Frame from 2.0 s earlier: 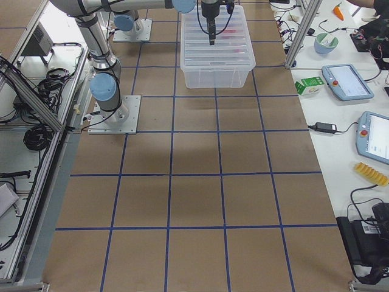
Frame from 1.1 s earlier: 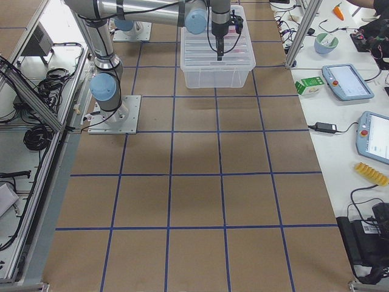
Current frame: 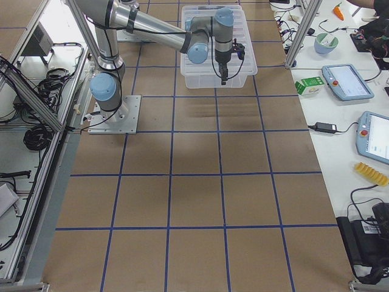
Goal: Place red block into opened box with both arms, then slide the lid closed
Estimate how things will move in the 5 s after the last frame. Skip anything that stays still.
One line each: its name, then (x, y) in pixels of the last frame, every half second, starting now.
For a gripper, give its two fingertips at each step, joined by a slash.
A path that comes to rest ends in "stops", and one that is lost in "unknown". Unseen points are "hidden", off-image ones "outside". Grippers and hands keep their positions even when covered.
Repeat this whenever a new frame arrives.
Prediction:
clear plastic lid: (218, 41) (219, 47) (220, 54) (220, 55) stops
black gripper: (224, 85)/(224, 82) (226, 94)/(226, 91) (228, 103)/(228, 100) (228, 105)/(228, 102) (228, 107)/(228, 104) (228, 108)/(228, 105) (227, 101)/(227, 98) (224, 83)/(224, 80) (221, 65)/(221, 62) (219, 51)/(219, 49) (219, 53)/(219, 51)

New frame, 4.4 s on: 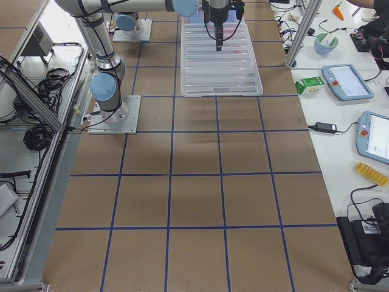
clear plastic lid: (219, 58) (219, 58) (219, 58) (219, 58) (219, 57) (219, 55) (219, 54) (219, 49) (218, 43) (217, 37) (216, 35)
black gripper: (219, 51)/(219, 49) (219, 53)/(219, 50) (220, 54)/(220, 52) (223, 77)/(223, 74) (225, 93)/(225, 89) (225, 100)/(226, 96) (225, 106)/(226, 103) (225, 100)/(226, 97) (225, 91)/(225, 88) (224, 82)/(225, 79) (224, 63)/(224, 60)

